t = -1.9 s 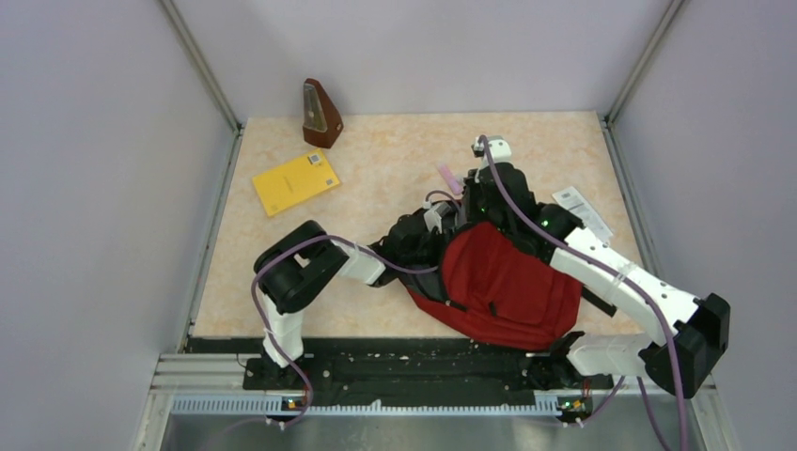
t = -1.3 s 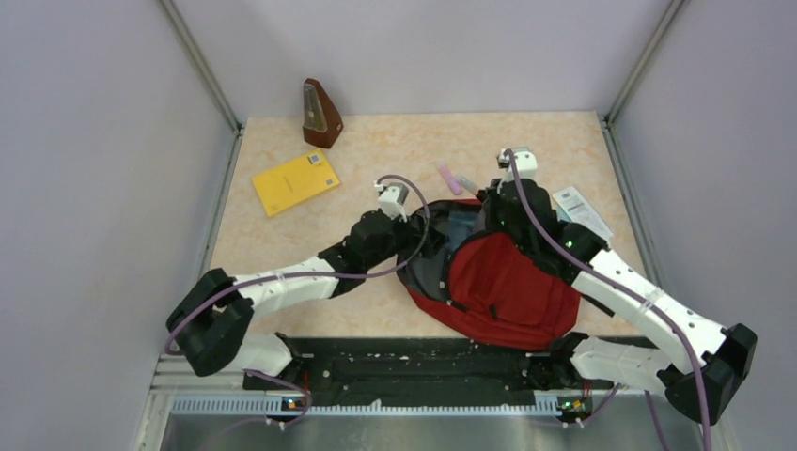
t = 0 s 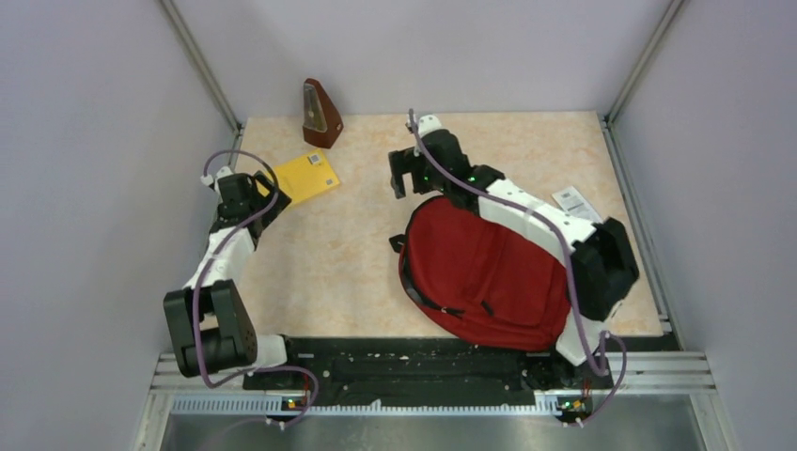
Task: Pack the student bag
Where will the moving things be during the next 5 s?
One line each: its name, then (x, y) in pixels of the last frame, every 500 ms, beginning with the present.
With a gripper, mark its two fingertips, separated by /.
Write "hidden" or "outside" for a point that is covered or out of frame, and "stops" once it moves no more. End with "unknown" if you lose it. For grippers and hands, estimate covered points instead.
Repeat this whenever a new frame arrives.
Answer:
yellow book: (296, 182) (296, 182) (296, 182) (297, 182) (299, 183) (310, 198) (330, 228) (331, 236) (332, 239) (334, 238) (346, 243)
robot's left gripper: (263, 220)/(286, 197) (257, 216)/(278, 192) (260, 217)/(281, 194) (264, 211)/(284, 190) (270, 211)/(290, 190) (280, 225)/(301, 206) (293, 259)/(318, 241) (280, 261)/(307, 241) (287, 259)/(312, 239) (293, 256)/(311, 242) (296, 247)/(313, 235)
robot's right gripper: (394, 182)/(426, 171) (346, 177)/(368, 170) (331, 181)/(350, 177) (327, 177)/(345, 175) (326, 185)/(340, 182) (338, 199)/(350, 195) (364, 242)/(377, 237) (366, 220)/(384, 215) (360, 228)/(376, 228) (355, 229)/(369, 230) (358, 212)/(372, 212)

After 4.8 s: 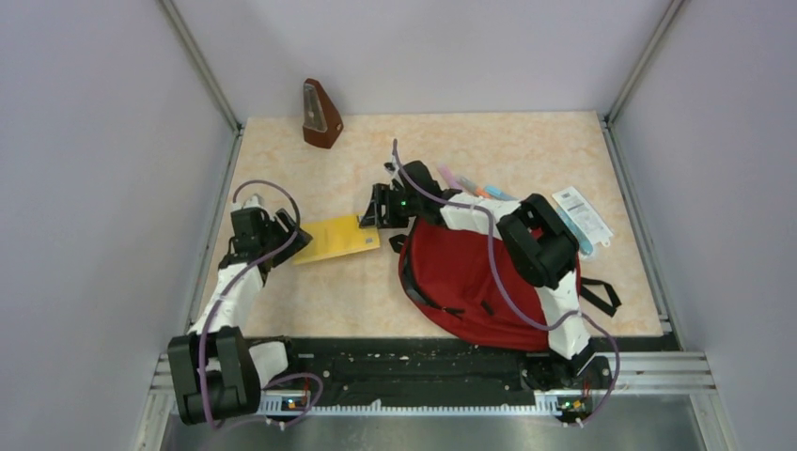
yellow book: (335, 238) (359, 249) (381, 260) (383, 262) (385, 263) (384, 262) (385, 261) (396, 238) (390, 222) (387, 240) (357, 244)
robot's left gripper: (294, 248)/(311, 235) (309, 253)/(326, 242) (365, 258)/(380, 253) (365, 256)/(387, 250) (335, 270)/(361, 258) (342, 270)/(364, 260) (347, 272)/(368, 261) (339, 246)/(363, 242) (351, 236)/(369, 248) (362, 234)/(370, 250) (365, 244)/(367, 247)
robot's right gripper: (359, 227)/(373, 227) (363, 210)/(378, 209) (392, 248)/(406, 243) (422, 268)/(445, 264) (419, 258)/(437, 256) (410, 262)/(421, 261) (407, 268)/(412, 268) (426, 242)/(428, 242) (431, 235)/(431, 233) (430, 249)/(430, 247) (424, 242)/(428, 231)

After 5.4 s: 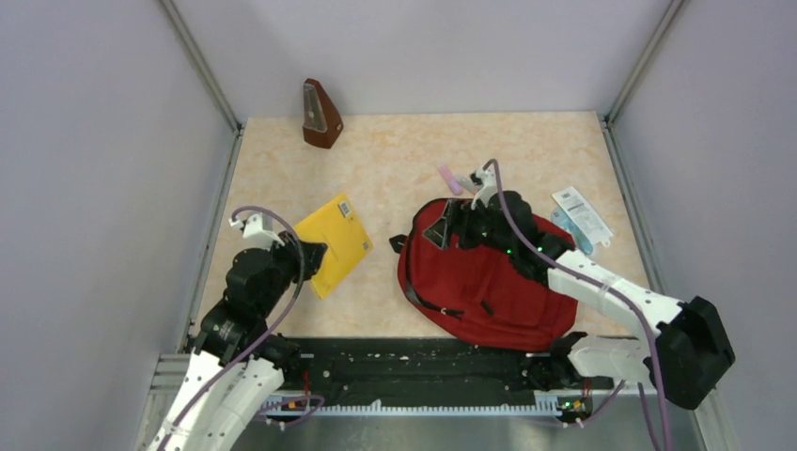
yellow book: (330, 245) (326, 252) (321, 258) (323, 260) (373, 252) (402, 252) hidden hidden hidden hidden hidden
robot's left gripper: (320, 244)/(325, 243) (312, 253)/(317, 251) (313, 256)/(318, 255) (313, 258)/(318, 256) (359, 248)/(362, 248) (398, 242)/(401, 242) (420, 257)/(422, 257) (467, 261)/(470, 261) (432, 241)/(456, 242) (374, 239)/(406, 237) (392, 253)/(409, 251)
robot's right gripper: (425, 232)/(448, 229) (407, 241)/(425, 240) (412, 234)/(421, 233) (418, 222)/(418, 222) (450, 207)/(450, 207) (455, 218)/(455, 218) (451, 219)/(451, 219) (443, 220)/(443, 220) (443, 220)/(443, 220) (443, 220)/(443, 220) (437, 224)/(437, 224)

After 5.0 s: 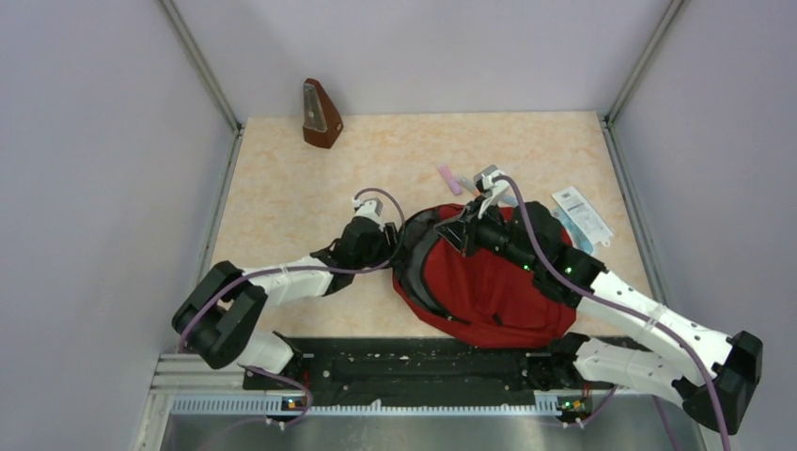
red backpack: (483, 277) (475, 272) (441, 258) (424, 255) (422, 260) stops
robot's left gripper: (394, 254)/(409, 252) (384, 244)/(384, 244) (351, 263)/(351, 263) (352, 272)/(352, 272) (329, 257)/(350, 256) (357, 250)/(376, 259) (402, 284)/(417, 300) (404, 286)/(418, 299) (408, 292)/(418, 303) (416, 302)/(417, 303) (410, 295)/(410, 295)
robot's right gripper: (436, 224)/(436, 224) (411, 211)/(411, 211) (358, 189)/(358, 189) (349, 190)/(357, 183) (411, 222)/(434, 206) (424, 259)/(447, 248) (422, 261)/(423, 261) (422, 260)/(422, 260) (421, 262)/(421, 262) (423, 263)/(423, 263) (445, 251)/(445, 251)

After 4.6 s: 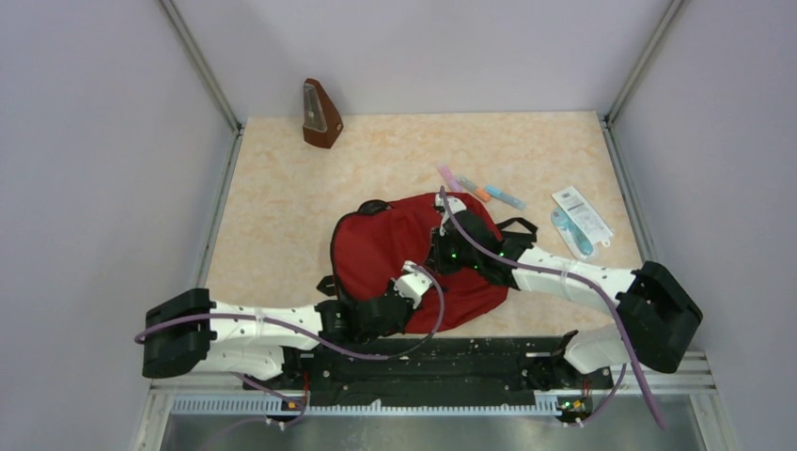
robot's left gripper: (416, 302)/(416, 302) (404, 298)/(404, 298) (396, 301)/(400, 304) (389, 306)/(396, 311) (390, 306)/(390, 307) (377, 300)/(377, 300) (359, 282)/(359, 282) (357, 279)/(357, 279) (356, 279)/(356, 279) (354, 280)/(354, 280) (360, 268)/(360, 268)
robot's right gripper: (426, 262)/(426, 262) (460, 242)/(460, 242) (434, 248)/(446, 246) (413, 264)/(430, 261) (407, 266)/(421, 263) (423, 257)/(423, 257) (440, 244)/(440, 244) (419, 249)/(441, 231) (382, 296)/(392, 272) (385, 289)/(385, 289) (401, 286)/(401, 286)

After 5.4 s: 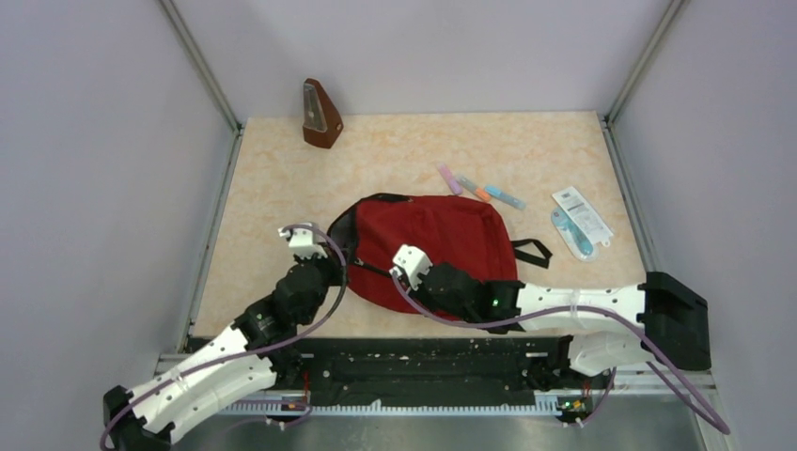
red backpack: (425, 255) (432, 254) (433, 255) (432, 255) (434, 256) (440, 261) (447, 268) (447, 271) (447, 272) stops
robot's left gripper: (346, 248)/(346, 248) (338, 238)/(338, 238) (335, 232)/(335, 232) (342, 239)/(342, 239) (342, 240)/(342, 240) (348, 242)/(348, 242) (352, 231)/(352, 231) (357, 225)/(357, 225) (359, 228)/(359, 228) (359, 230)/(359, 230) (373, 230)/(373, 230)
robot's right gripper: (412, 282)/(412, 282) (426, 283)/(426, 283) (419, 299)/(438, 273) (356, 289)/(373, 261) (356, 281)/(356, 281) (384, 305)/(384, 305) (413, 330)/(413, 330) (400, 327)/(416, 297) (364, 285)/(387, 266) (369, 277)/(369, 277) (378, 281)/(378, 281)

